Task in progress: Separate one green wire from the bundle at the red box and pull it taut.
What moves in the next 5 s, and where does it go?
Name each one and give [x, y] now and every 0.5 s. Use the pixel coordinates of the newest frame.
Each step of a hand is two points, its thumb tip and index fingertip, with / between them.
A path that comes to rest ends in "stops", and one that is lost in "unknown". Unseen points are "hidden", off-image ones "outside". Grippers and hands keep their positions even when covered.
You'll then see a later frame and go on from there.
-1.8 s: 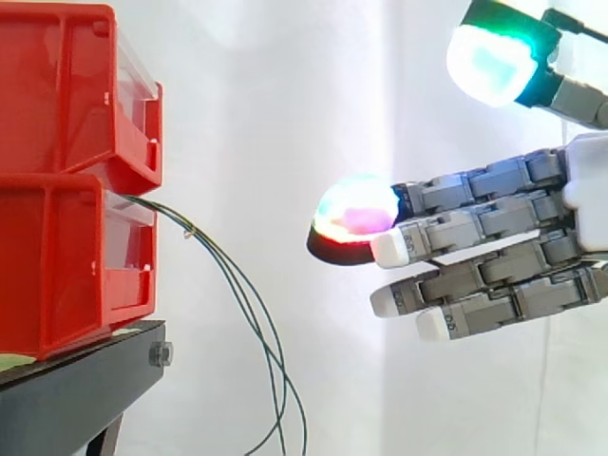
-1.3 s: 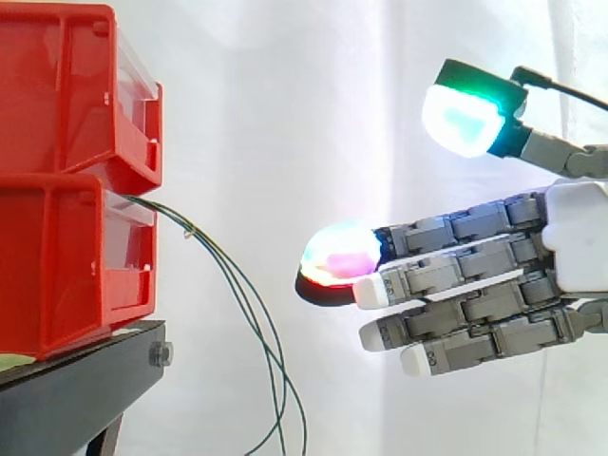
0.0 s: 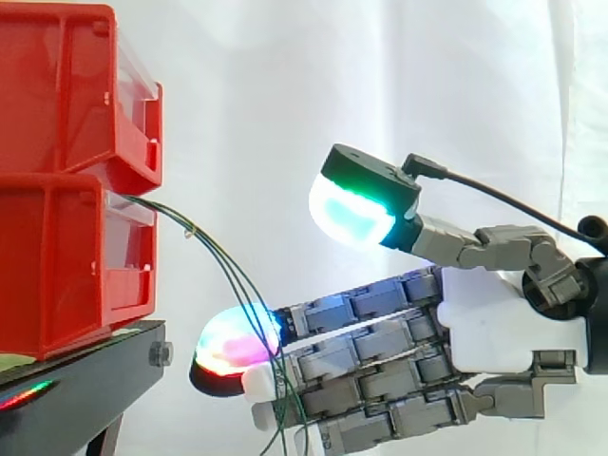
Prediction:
green wire: [255, 306] [270, 300] [270, 299] [270, 299] [279, 295] [279, 295] [278, 295] [285, 292] [283, 292] stops
pair of green wires: [250, 302] [265, 300] [265, 299] [264, 299] [274, 296] [274, 296] [274, 296] [281, 294] [276, 294] stops
robot hand: [326, 226]/[220, 330] [311, 204]/[199, 302] [295, 216]/[183, 305] [285, 222]/[176, 308] [274, 188]/[168, 279] [271, 194]/[174, 282] [270, 213]/[192, 285] [272, 232]/[211, 274] [274, 253]/[222, 287] [272, 254]/[218, 287] [261, 236]/[206, 270]

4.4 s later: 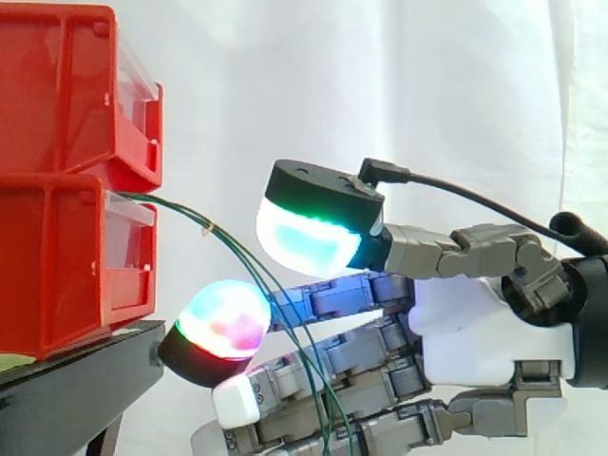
green wire: [280, 292] [280, 292] [279, 293] [280, 293] [281, 292] [303, 281] [321, 275] [322, 275] [320, 274] [321, 272] [327, 267]
pair of green wires: [273, 294] [273, 294] [272, 294] [273, 294] [274, 293] [295, 284] [314, 273] [316, 270] [316, 270] [317, 270] [320, 264]
robot hand: [274, 257]/[220, 291] [263, 240]/[208, 273] [261, 238]/[207, 269] [260, 237]/[208, 267] [257, 231]/[210, 261] [252, 212]/[218, 239] [249, 202]/[227, 217] [251, 204]/[233, 211] [256, 207]/[237, 212] [258, 208]/[240, 212] [254, 198]/[243, 206]

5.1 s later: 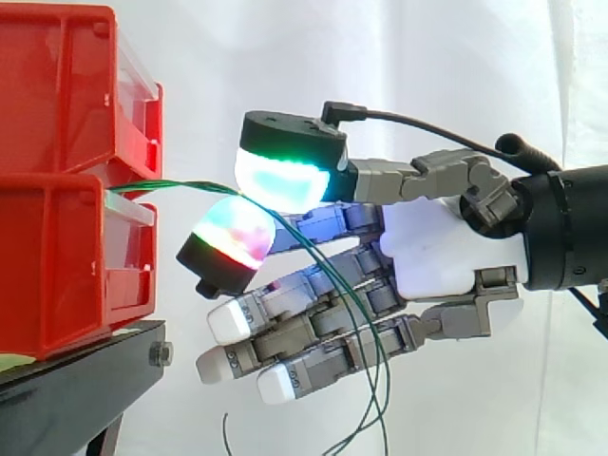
green wire: [329, 266] [319, 269] [314, 271] [324, 265] [343, 253] [362, 245] [367, 246] [388, 226] [387, 225] [391, 223] [394, 220]
pair of green wires: [321, 263] [312, 269] [307, 273] [319, 269] [339, 254] [355, 242] [358, 242] [377, 227] stops
robot hand: [253, 196]/[244, 205] [257, 208]/[245, 214] [265, 219]/[249, 221] [289, 225]/[265, 224] [304, 212]/[285, 215] [320, 207]/[299, 203] [316, 184]/[305, 200] [318, 172]/[320, 180] [316, 166]/[319, 178] stops

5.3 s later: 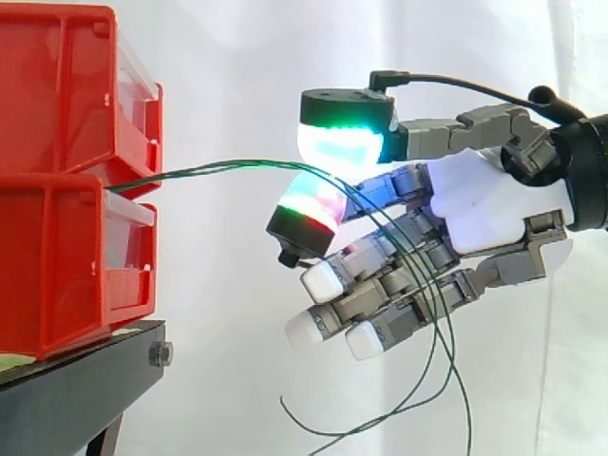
green wire: [391, 220] [385, 236] [387, 241] [390, 243] [394, 245] [407, 216] [428, 175] [451, 131] [441, 106] [422, 139] [417, 146]
pair of green wires: [377, 223] [369, 238] [359, 248] [350, 256] [340, 264] [351, 245] [376, 219] [409, 192] [388, 192] [370, 220] [361, 225]
robot hand: [316, 168]/[324, 178] [319, 187]/[329, 199] [336, 205]/[346, 216] [356, 220]/[364, 232] [376, 236]/[383, 247] [379, 204]/[387, 214] [390, 154]/[399, 164] [409, 101]/[417, 112] [408, 66]/[412, 78] [416, 127]/[418, 136] [418, 141]/[420, 151]

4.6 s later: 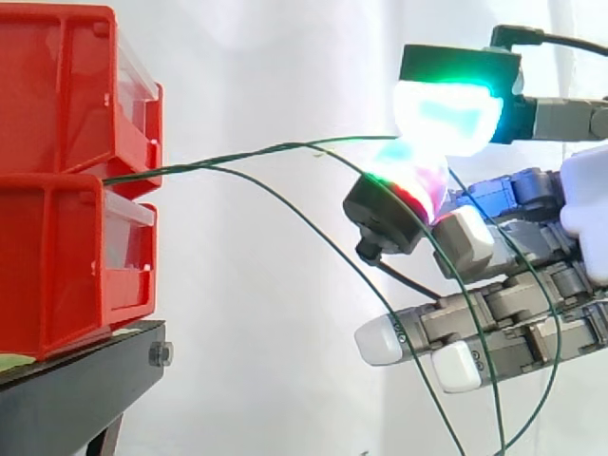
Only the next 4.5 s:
pair of green wires: [367, 225] [360, 225] [353, 225] [348, 225] stops
robot's hand: [491, 188] [490, 201] [497, 210] [505, 207] [515, 204] stops

